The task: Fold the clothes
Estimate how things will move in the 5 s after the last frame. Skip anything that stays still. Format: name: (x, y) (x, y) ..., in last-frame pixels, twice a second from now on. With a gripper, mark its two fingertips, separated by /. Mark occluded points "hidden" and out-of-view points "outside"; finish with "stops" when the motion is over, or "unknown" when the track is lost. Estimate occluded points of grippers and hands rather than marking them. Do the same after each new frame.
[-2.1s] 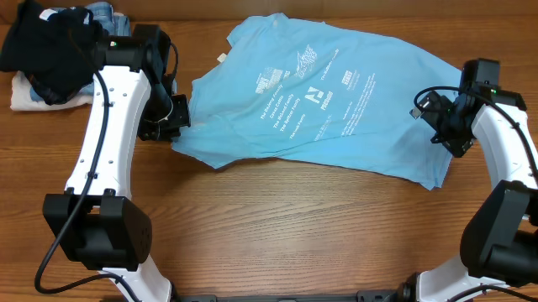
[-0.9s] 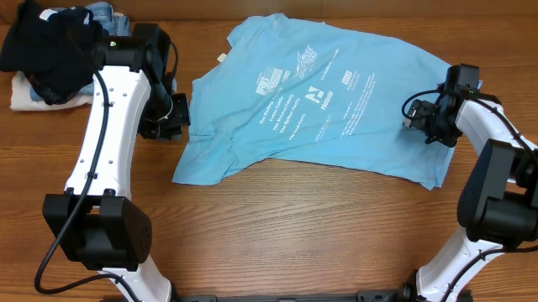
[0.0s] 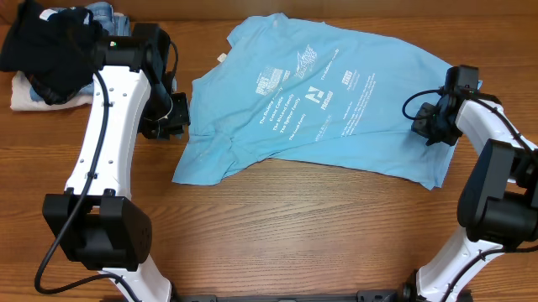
robot's left gripper: (170, 138)/(179, 137) (166, 138)/(187, 134) (174, 163)/(203, 156) (176, 178)/(199, 171) (175, 179)/(196, 172) (174, 180)/(196, 172) (180, 180)/(184, 179) (182, 178)/(182, 178) (174, 149)/(174, 148) (184, 137)/(184, 137) (166, 165)/(167, 165)
robot's right gripper: (424, 132)/(424, 132) (428, 138)/(428, 138) (431, 130)/(431, 130) (427, 130)/(427, 130) (426, 130)/(426, 130) (426, 131)/(426, 131) (425, 131)/(425, 131) (435, 135)/(435, 136) (449, 144)/(449, 144) (456, 150)/(456, 150) (458, 148)/(458, 149)

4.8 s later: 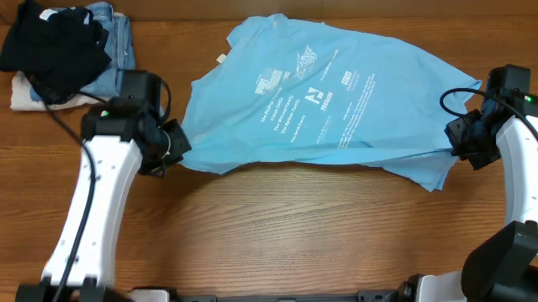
light blue t-shirt: (322, 103) (323, 111) (324, 119) (325, 125) (327, 128) (329, 130) (328, 128) (327, 125) (326, 122) stops
robot's left gripper: (176, 157)/(176, 157) (168, 186)/(168, 186) (206, 192)/(207, 192) (201, 183)/(201, 183) (182, 180)/(182, 180) (179, 179)/(179, 178) (198, 151)/(198, 150) (211, 129)/(211, 128) (220, 116)/(221, 116) (217, 115)/(218, 115) (203, 113)/(206, 112)
robot's right gripper: (457, 150)/(457, 151) (459, 145)/(459, 146) (492, 150)/(493, 150) (496, 170)/(496, 170) (510, 182)/(510, 182) (504, 191)/(504, 192) (506, 189)/(506, 189) (492, 189)/(492, 189) (501, 168)/(501, 169) (485, 160)/(486, 162) (466, 147)/(467, 148)

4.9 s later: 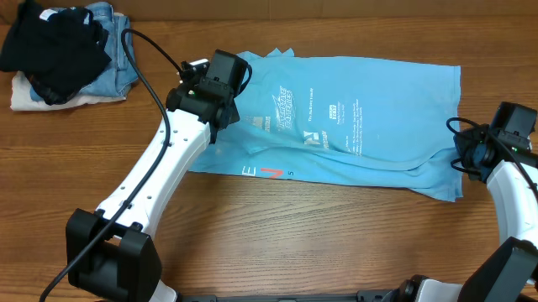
robot's left gripper: (205, 113)/(206, 112) (204, 114)/(208, 112) (206, 140)/(234, 133) (227, 154)/(260, 141) (235, 162)/(263, 144) (245, 159)/(258, 150) (248, 154)/(252, 152) (248, 148)/(248, 148) (252, 135)/(252, 135) (254, 106)/(256, 104) (236, 123)/(263, 110)
robot's right gripper: (466, 147)/(466, 148) (475, 145)/(475, 146) (468, 131)/(480, 162) (447, 127)/(464, 162) (438, 129)/(455, 164) (437, 131)/(455, 165) (438, 133)/(456, 164) (435, 139)/(447, 159) (429, 145)/(442, 165) (429, 146)/(442, 166) (427, 138)/(438, 156)

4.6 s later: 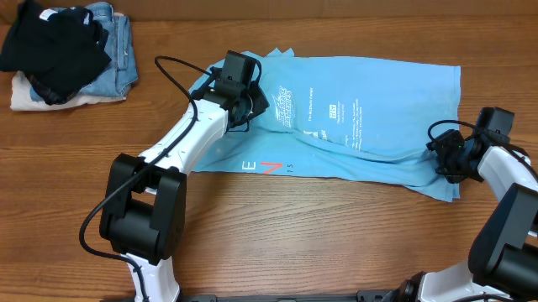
robot's left gripper: (251, 107)/(258, 103) (233, 131)/(262, 118) (226, 150)/(256, 137) (223, 153)/(254, 140) (223, 152)/(253, 140) (223, 153)/(252, 141) (212, 152)/(240, 139) (207, 148)/(235, 134) (205, 149)/(233, 138) (232, 146)/(243, 142) (241, 158)/(241, 158)
robot's right gripper: (429, 146)/(441, 166) (423, 134)/(434, 152) (390, 137)/(401, 155) (390, 150)/(401, 168) (394, 146)/(404, 162) (397, 149)/(404, 161) (403, 156)/(403, 156) (404, 133)/(414, 151) (424, 130)/(444, 156) (426, 167)/(429, 171) (439, 178)/(439, 178)

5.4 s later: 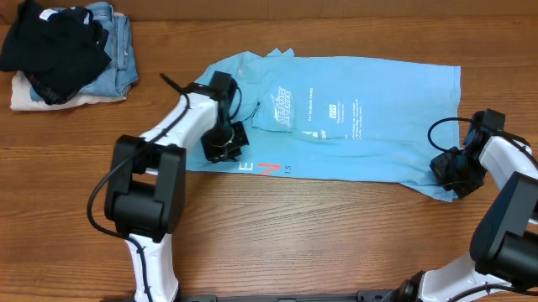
light blue t-shirt: (321, 121) (309, 122) (306, 123) (303, 123) (307, 126) (311, 130) stops
robot's left gripper: (235, 159)/(236, 159) (208, 159)/(208, 159) (191, 157)/(191, 157) (184, 150)/(187, 149) (181, 151)/(185, 149) (159, 152)/(162, 151) (161, 119)/(167, 117) (214, 60)/(250, 51) (226, 52)/(258, 48) (233, 62)/(248, 60) (239, 65)/(240, 65)
robot's right gripper: (440, 184)/(440, 184) (443, 179)/(444, 179) (443, 171)/(443, 171) (422, 181)/(423, 182) (420, 189)/(422, 191) (442, 198)/(442, 199) (463, 147)/(476, 165) (421, 114)/(448, 144) (393, 116)/(425, 140) (391, 117)/(424, 141) (390, 139)/(412, 154)

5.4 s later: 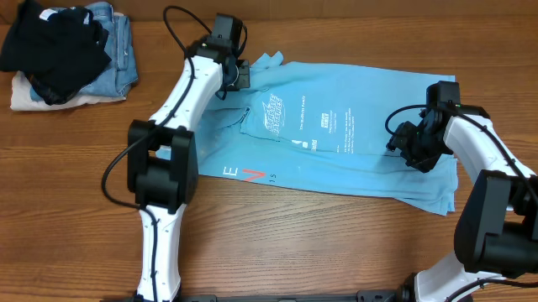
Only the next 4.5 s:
robot's left gripper: (233, 82)/(233, 82) (208, 82)/(244, 80) (229, 50)/(259, 52) (266, 68)/(295, 80) (251, 66)/(277, 74) (254, 66)/(278, 73) (258, 72)/(275, 77) (264, 62)/(269, 63) (258, 58)/(275, 62) (260, 70)/(274, 73)

